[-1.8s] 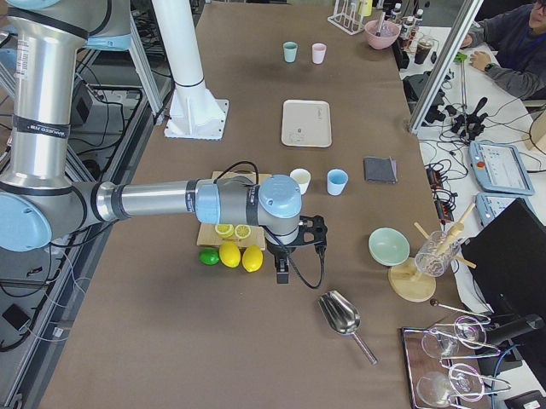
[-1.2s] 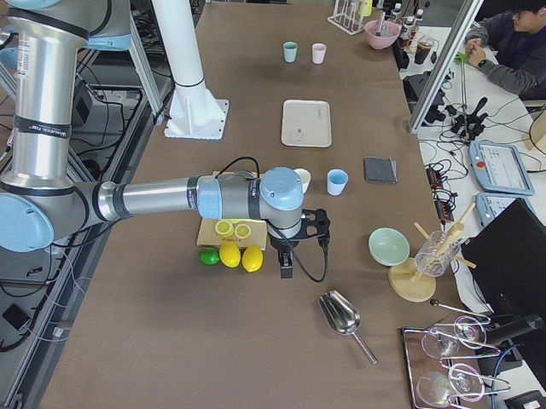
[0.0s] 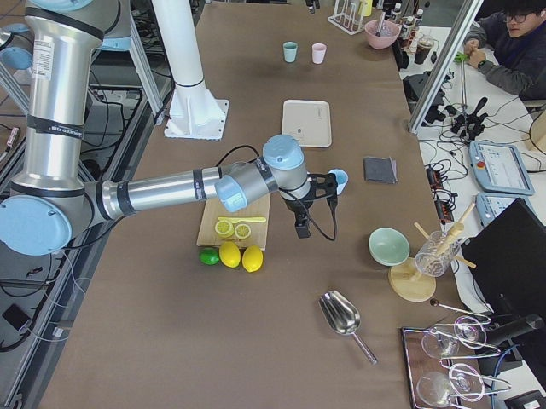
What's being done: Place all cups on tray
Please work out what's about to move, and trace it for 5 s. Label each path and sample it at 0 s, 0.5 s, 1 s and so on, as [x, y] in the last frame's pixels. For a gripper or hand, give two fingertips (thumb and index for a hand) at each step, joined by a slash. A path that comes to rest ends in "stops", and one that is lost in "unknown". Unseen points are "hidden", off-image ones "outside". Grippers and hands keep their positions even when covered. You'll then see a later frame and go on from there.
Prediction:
cream cup: hidden hidden [300, 181] [300, 181] [300, 181] [300, 181] [300, 181] [300, 181] [303, 174] [307, 166] [306, 145]
human hand on the right: [474, 48]/[468, 55] [474, 48]/[468, 55] [474, 48]/[468, 55] [474, 48]/[468, 55] [474, 48]/[468, 55] [489, 39]/[486, 43] [506, 29]/[507, 30] [524, 18]/[528, 16] [521, 21]/[525, 18] [513, 27]/[516, 23] [512, 28]/[515, 24]
robot's left gripper: [319, 8]/[314, 13] [299, 22]/[296, 26] [293, 35]/[290, 40] [293, 37]/[290, 42] [293, 37]/[290, 42] [293, 37]/[289, 42] [292, 38]/[289, 43] [289, 43]/[287, 47] [289, 46]/[288, 46] [291, 42]/[291, 42] [300, 47]/[300, 47]
robot's right gripper: [306, 209]/[307, 236] [304, 185]/[301, 207] [303, 181]/[300, 201] [304, 177]/[301, 195] [303, 173]/[302, 190] [301, 179]/[300, 194] [299, 182]/[298, 196] [298, 187]/[298, 199] [299, 192]/[299, 193] [305, 174]/[305, 174] [305, 145]/[305, 145]

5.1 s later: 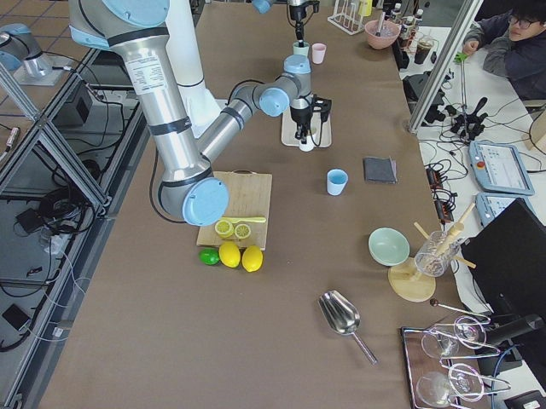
cream cup: [306, 140] [299, 127] [295, 120] [298, 122] [299, 126] [299, 130] stops
robot's left gripper: [301, 50]/[301, 50] [292, 76]/[292, 76] [291, 88]/[291, 89] [294, 91]/[294, 91] [295, 92]/[295, 93] [295, 92]/[295, 93] [295, 92]/[295, 93] [296, 88]/[295, 93] [303, 65]/[303, 73] [318, 38]/[316, 47] [330, 24]/[326, 33]
robot's right gripper: [303, 139]/[303, 139] [291, 126]/[291, 127] [293, 121]/[293, 122] [296, 125]/[296, 125] [298, 129]/[298, 129] [297, 130]/[297, 132] [296, 129]/[294, 134] [301, 117]/[296, 130] [313, 110]/[307, 126] [329, 140]/[327, 157] [339, 171]/[339, 189]

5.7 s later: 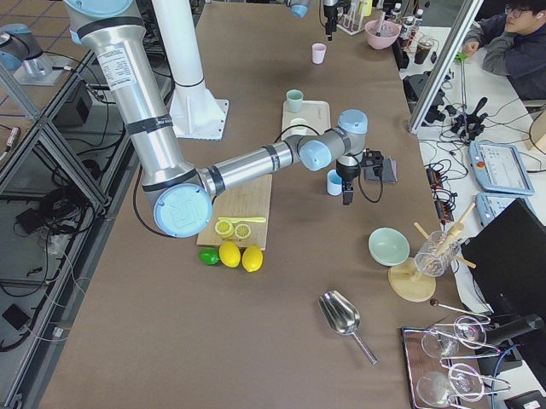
blue cup: [337, 182] [337, 182] [337, 182] [337, 182] [337, 182] [337, 182] [337, 181] [337, 174] [337, 168] [334, 156] [325, 137]
human hand on the right: [512, 28]/[515, 24] [512, 28]/[515, 24] [512, 28]/[515, 24] [512, 28]/[515, 24] [512, 27]/[515, 23] [513, 24]/[517, 20] [513, 22]/[516, 18] [499, 30]/[498, 31] [485, 39]/[480, 43] [477, 44]/[470, 50] [478, 44]/[470, 51]
robot's left gripper: [333, 32]/[329, 41] [326, 37]/[323, 44] [320, 40]/[317, 47] [320, 40]/[317, 47] [321, 40]/[317, 47] [321, 40]/[317, 47] [321, 42]/[318, 47] [320, 45]/[319, 45] [319, 44]/[319, 44] [319, 45]/[319, 45] [317, 67]/[317, 67]
robot's right gripper: [344, 185]/[345, 204] [343, 185]/[344, 204] [338, 188]/[339, 205] [336, 186]/[337, 201] [336, 179]/[336, 194] [333, 182]/[333, 194] [332, 184]/[332, 191] [332, 186]/[332, 187] [335, 175]/[335, 176] [333, 155]/[333, 155] [323, 132]/[323, 133]

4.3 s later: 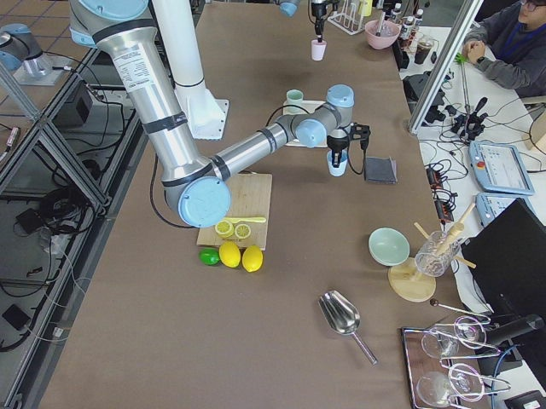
blue cup: [337, 164] [329, 145] [320, 127] [315, 126] [317, 127] [322, 130] stops
pink cup: [318, 50] hidden hidden hidden hidden hidden hidden hidden hidden hidden [313, 99]
human hand on the left: [469, 49]/[464, 56] [472, 43]/[467, 49] [475, 37]/[469, 42] [476, 38]/[469, 43] [479, 38]/[471, 43] stops
robot's left gripper: [319, 43]/[319, 43] [318, 56]/[318, 56] [312, 78]/[312, 78] [307, 87]/[307, 87] [306, 90]/[306, 90] [308, 89]/[308, 90] [312, 89]/[312, 89] [313, 90]/[313, 90] [313, 89]/[313, 91] [314, 79]/[315, 87] [319, 53]/[318, 62]
robot's right gripper: [336, 165]/[336, 165] [327, 141]/[327, 141] [315, 127]/[315, 128] [310, 126]/[310, 126] [316, 129]/[316, 130] [320, 131]/[320, 132] [320, 130]/[320, 130] [317, 131]/[317, 132] [319, 129]/[316, 136] [329, 122]/[323, 136] [340, 134]/[338, 152]

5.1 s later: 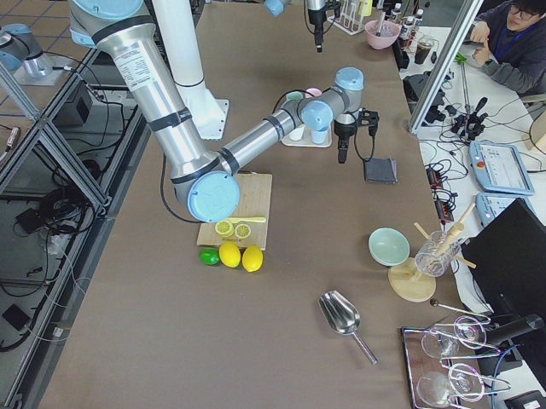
green-handled reacher tool: [463, 92] [463, 92] [463, 92] [463, 92] [463, 92] [463, 92] [464, 91] [467, 85] [465, 77] [462, 68] [459, 60]
human hand on the left: [482, 38]/[474, 43] [485, 25]/[477, 30] [487, 11]/[480, 16] [482, 19]/[475, 25] [475, 33]/[468, 39] [468, 47]/[461, 54] [465, 53]/[458, 59] [469, 49]/[462, 56] [471, 43]/[464, 50] [471, 36]/[465, 43] [472, 30]/[467, 37]
robot's left gripper: [321, 44]/[319, 54] [325, 14]/[321, 23] outside/[311, 7] outside/[302, 3] outside stops
robot's right gripper: [342, 143]/[341, 161] [336, 189]/[341, 210] [308, 242]/[317, 268] [272, 279]/[276, 310] [266, 285]/[268, 317] [272, 276]/[275, 307] [274, 274]/[276, 305] stops

